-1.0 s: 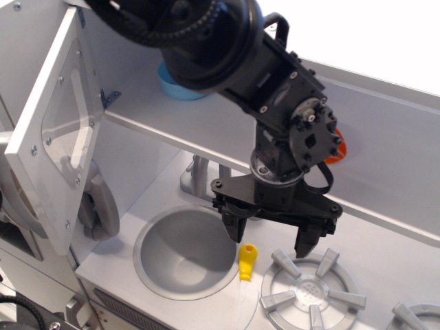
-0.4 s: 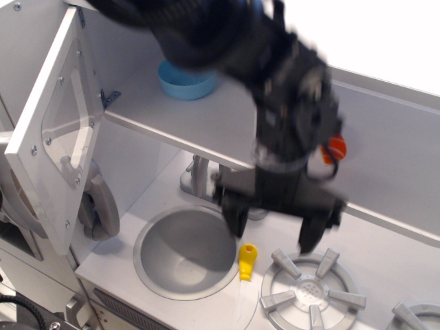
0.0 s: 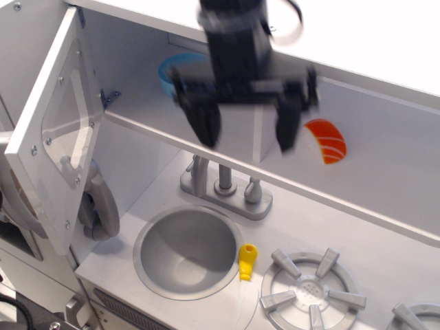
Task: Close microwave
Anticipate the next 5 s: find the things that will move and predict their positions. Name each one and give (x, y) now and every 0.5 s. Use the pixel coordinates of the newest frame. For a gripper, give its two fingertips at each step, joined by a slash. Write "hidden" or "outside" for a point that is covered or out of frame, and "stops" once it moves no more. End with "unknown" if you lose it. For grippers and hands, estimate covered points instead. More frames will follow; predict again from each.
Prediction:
white microwave door: (58, 131) (58, 131) (58, 131) (59, 131) (66, 133) (128, 120) (158, 103) (158, 103) (158, 103) (164, 98) (172, 91)
black gripper: (212, 147)/(285, 151) (104, 81)/(174, 78) (14, 72)/(77, 67) (6, 98)/(66, 97) (37, 120)/(104, 119) (125, 123)/(195, 117) (192, 122)/(272, 109) (112, 117)/(181, 109) (74, 96)/(138, 87) (116, 100)/(177, 91) (140, 100)/(200, 90)

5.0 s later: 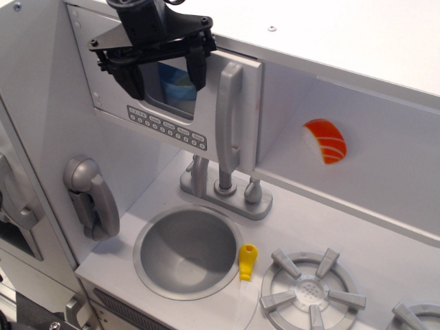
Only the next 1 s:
black gripper: (140, 100)/(200, 90) (122, 150)/(182, 147) (104, 199)/(164, 205)

